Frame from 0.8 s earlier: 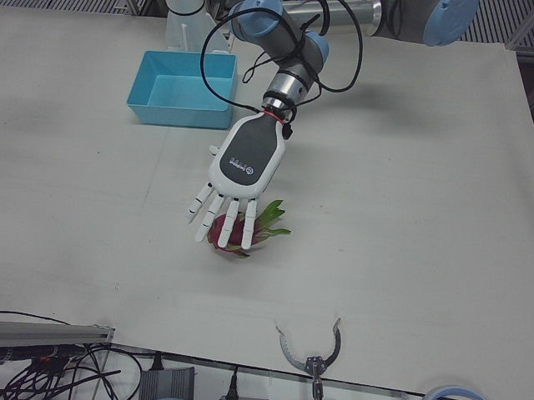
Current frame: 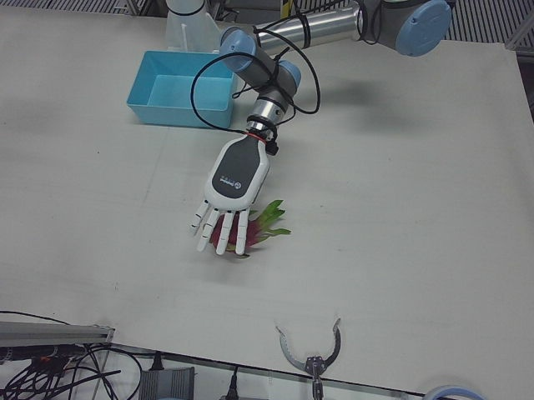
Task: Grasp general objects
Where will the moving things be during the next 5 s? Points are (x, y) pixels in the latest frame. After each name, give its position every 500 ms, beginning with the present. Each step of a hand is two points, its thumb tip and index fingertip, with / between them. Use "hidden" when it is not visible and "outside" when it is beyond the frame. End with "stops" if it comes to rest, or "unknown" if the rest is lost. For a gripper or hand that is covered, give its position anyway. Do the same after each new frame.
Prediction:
pink dragon fruit: (241, 231) (241, 231) (241, 231) (241, 231) (239, 232) (237, 233) (211, 187) (180, 132) (160, 90) (159, 73) (159, 56)
white five-fingered robot hand: (222, 199)/(193, 233) (231, 213)/(203, 253) (238, 222)/(211, 266) (243, 227)/(218, 270) (243, 230)/(225, 264) (244, 233)/(231, 259) (217, 190)/(200, 215) (185, 138)/(161, 164) (163, 98)/(134, 123) (160, 82)/(132, 104) (157, 66)/(130, 85)

